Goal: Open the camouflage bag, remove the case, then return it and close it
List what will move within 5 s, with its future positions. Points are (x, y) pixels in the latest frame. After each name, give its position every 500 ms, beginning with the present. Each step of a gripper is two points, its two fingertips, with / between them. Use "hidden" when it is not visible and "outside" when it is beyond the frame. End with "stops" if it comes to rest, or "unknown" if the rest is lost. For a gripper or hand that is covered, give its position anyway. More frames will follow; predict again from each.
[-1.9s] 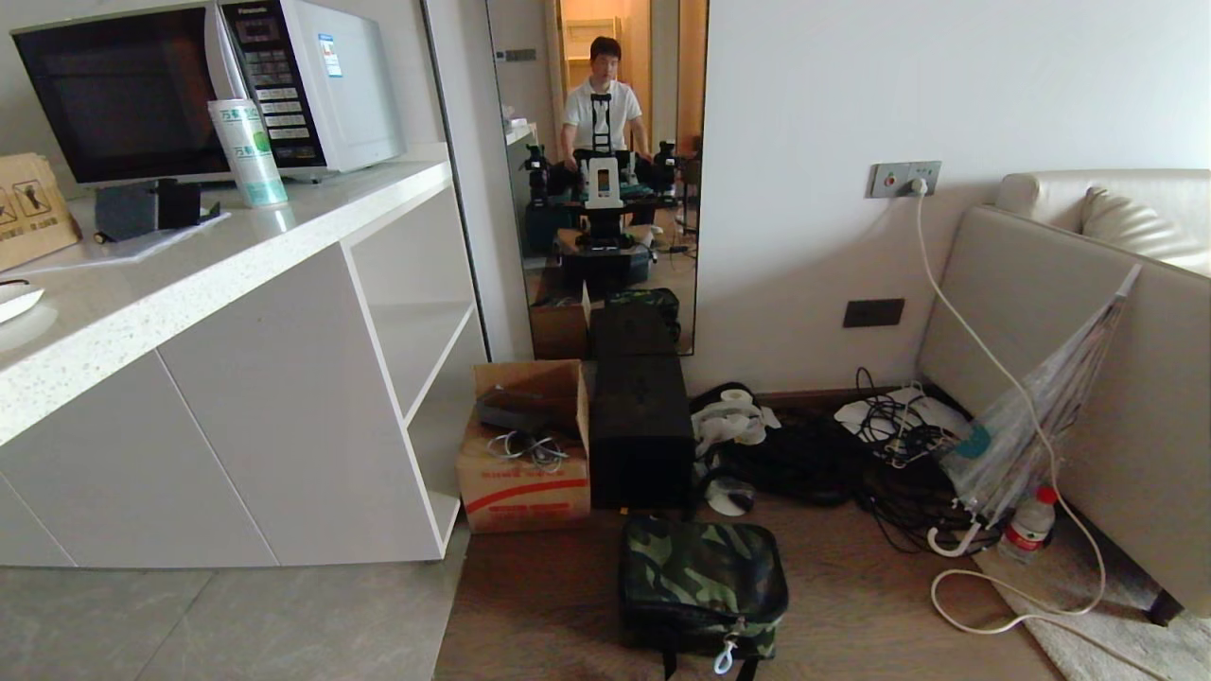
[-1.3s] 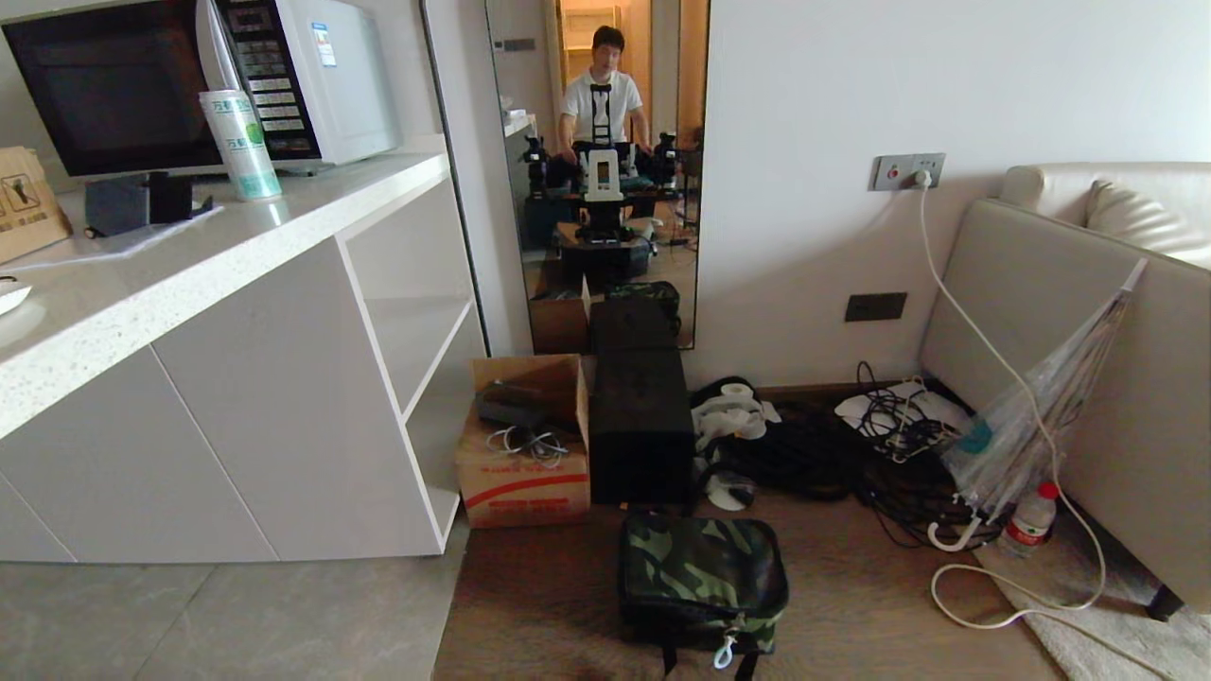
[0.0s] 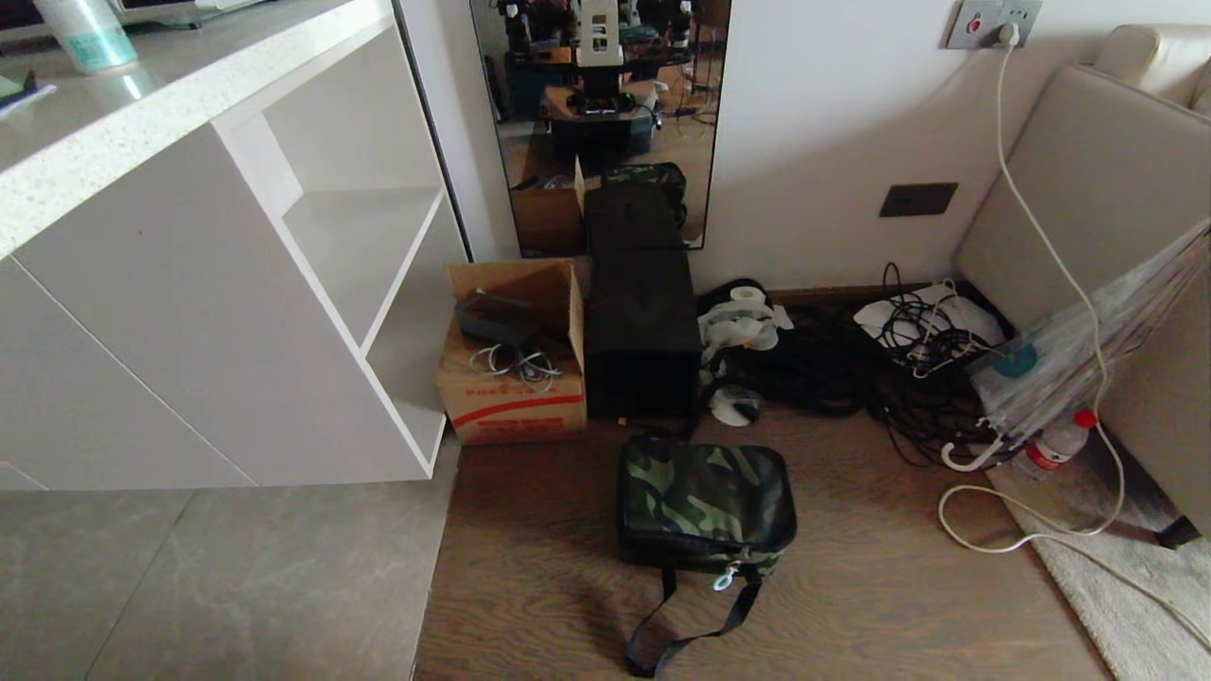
camouflage bag: (706, 505) (708, 476) (713, 449) (717, 422) (725, 395) (732, 369) (738, 357) stops
right gripper: outside outside outside outside outside outside outside outside (1126, 566)/(1130, 575) (941, 521)/(945, 528) (800, 471)/(805, 478)

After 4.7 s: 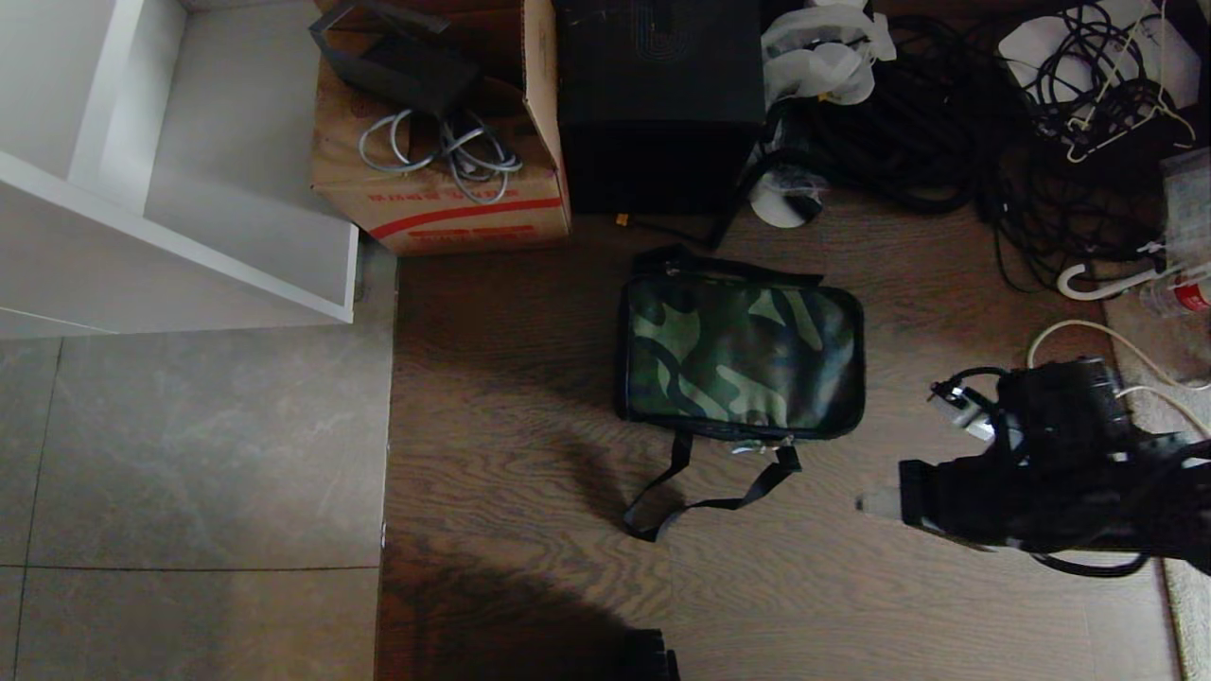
camouflage bag: (740, 354) (740, 354) (740, 354) (740, 354) (738, 352) (736, 354) (742, 352) (747, 348) (770, 354) stops
right gripper: (857, 501)/(861, 507) (772, 456)/(777, 463) (745, 455)/(753, 462) (734, 440)/(740, 450) (740, 435)/(738, 446) (752, 451)/(752, 459) (766, 454)/(768, 460) (794, 450)/(796, 457) (836, 445)/(838, 452) (829, 455)/(831, 463) (817, 456)/(821, 463)

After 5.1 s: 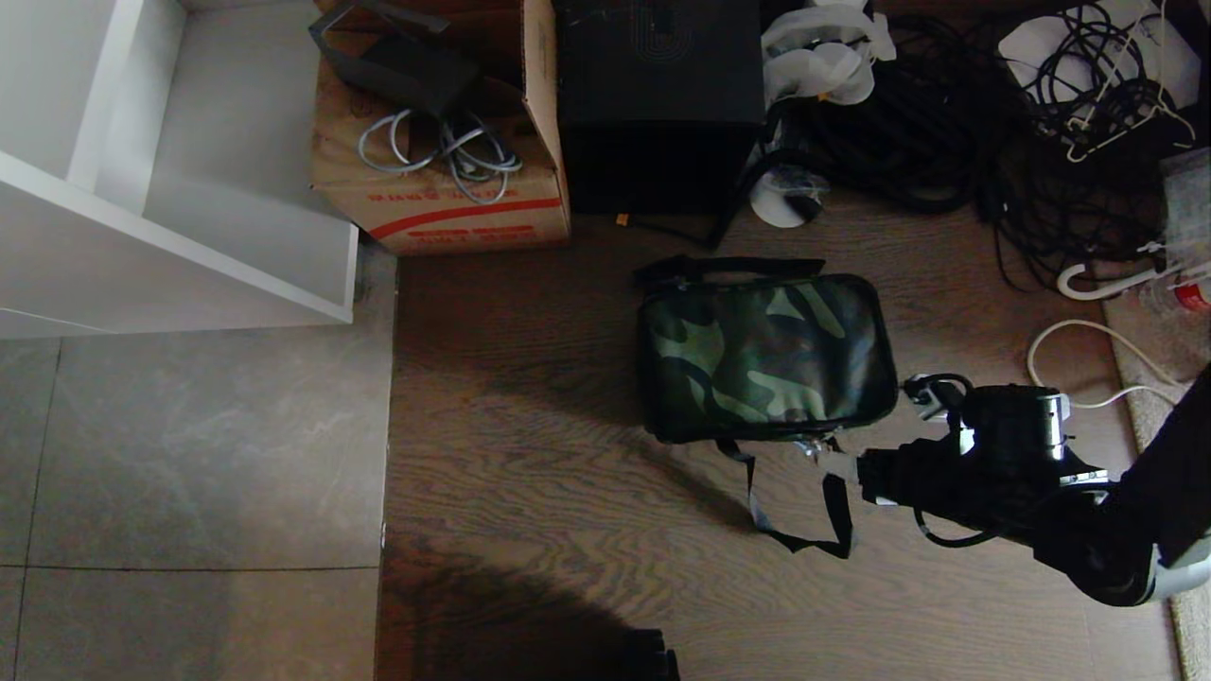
right gripper: (815, 456)/(819, 463) (794, 443)/(798, 451) (775, 443)/(782, 454) (777, 443)/(785, 455) (778, 440)/(787, 454) (776, 439)/(787, 454) (777, 442)/(789, 456) (790, 446)/(795, 455) (807, 447)/(809, 454) (820, 453)/(824, 461) (797, 450)/(802, 460)

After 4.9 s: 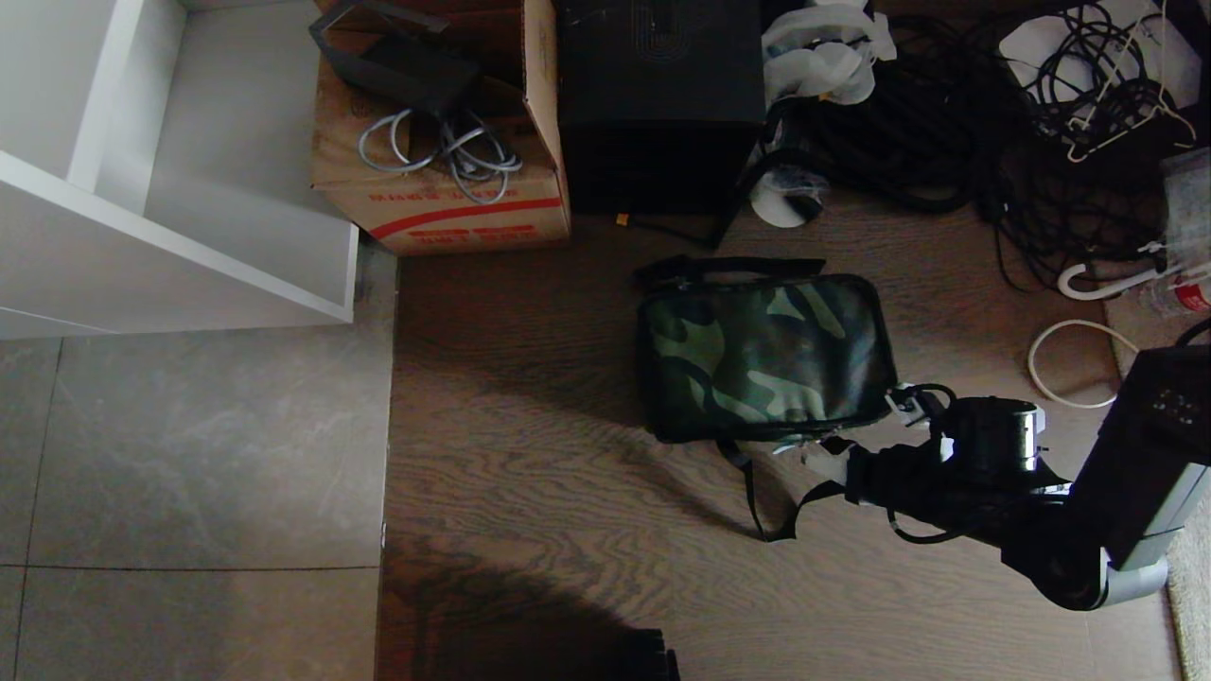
right gripper: (800, 450)/(804, 460) (788, 450)/(795, 461) (795, 448)/(800, 458) (803, 446)/(806, 455) (814, 445)/(816, 453) (831, 457)/(832, 464) (814, 448)/(819, 460) (801, 446)/(809, 459) (795, 444)/(805, 458) (789, 443)/(800, 457) (780, 443)/(792, 458)

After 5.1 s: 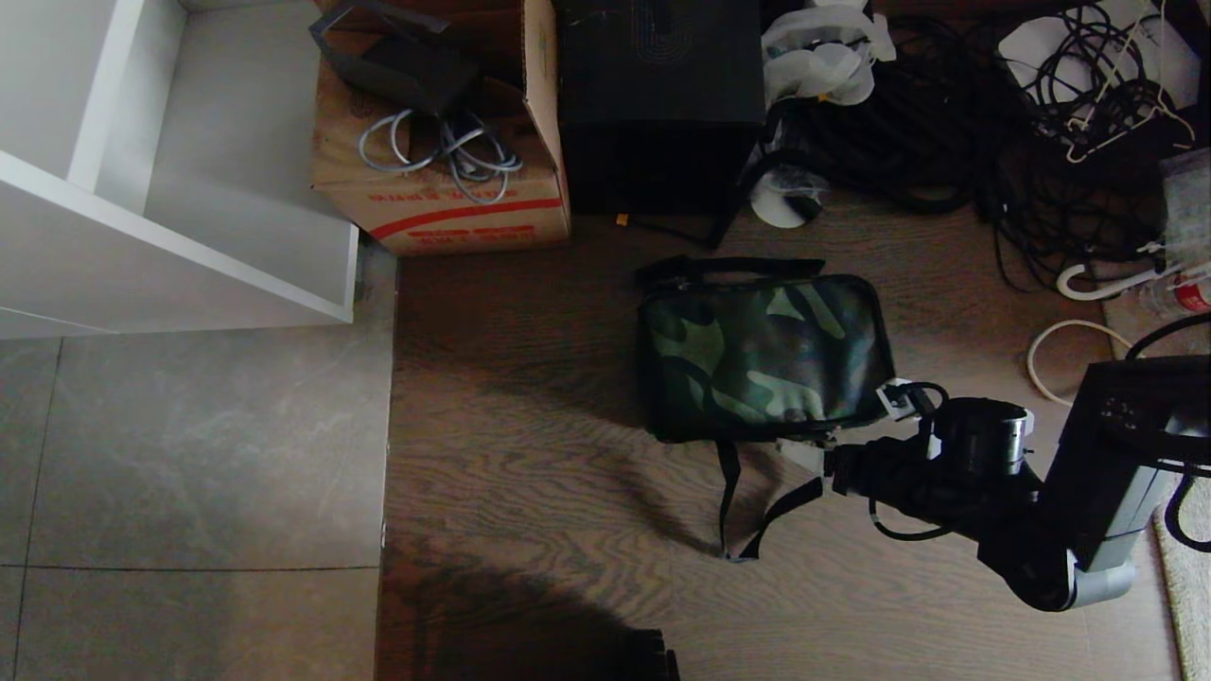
right gripper: (778, 443)/(789, 458) (784, 444)/(792, 456) (798, 443)/(801, 451) (818, 445)/(820, 453) (852, 454)/(854, 462) (874, 447)/(876, 455) (897, 441)/(899, 448) (913, 437)/(914, 444) (920, 435)/(920, 443) (920, 419)/(920, 427) (921, 378)/(921, 386)

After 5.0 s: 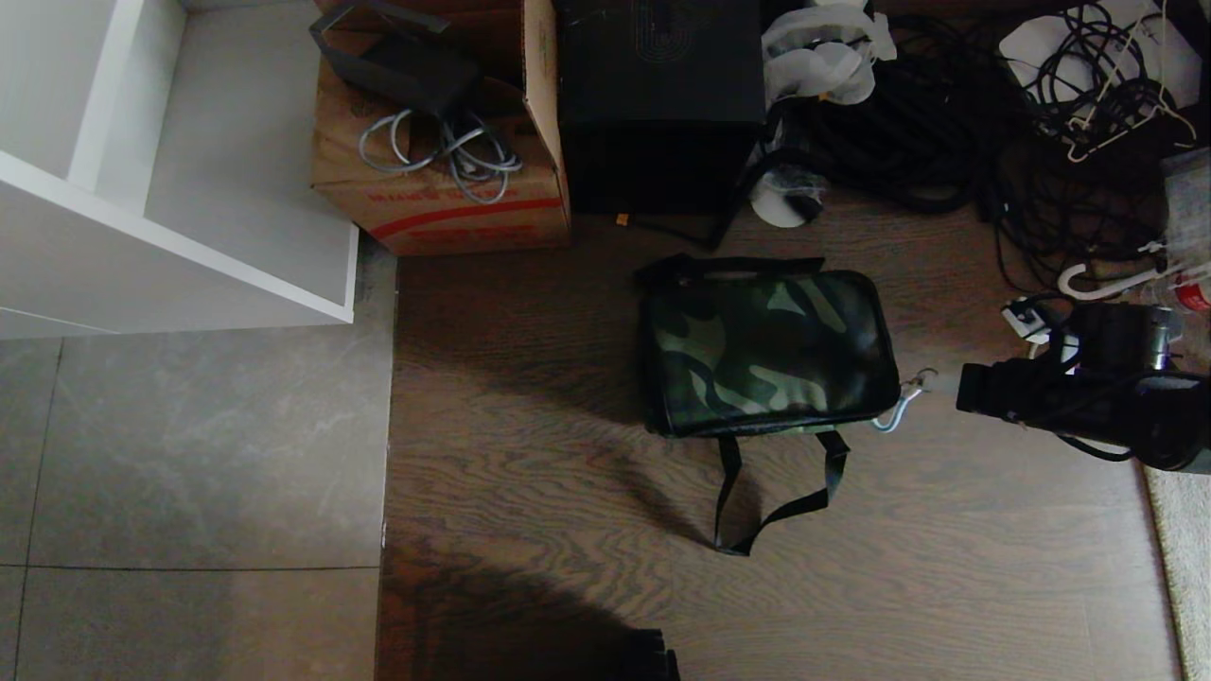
right gripper: (921, 378)/(921, 386) (918, 355)/(918, 363) (912, 335)/(912, 342) (908, 316)/(908, 323) (904, 294)/(904, 301) (897, 274)/(897, 281) (889, 258)/(889, 265) (886, 246)/(886, 254) (888, 256)/(888, 263) (891, 271)/(891, 278) (893, 284)/(893, 291)

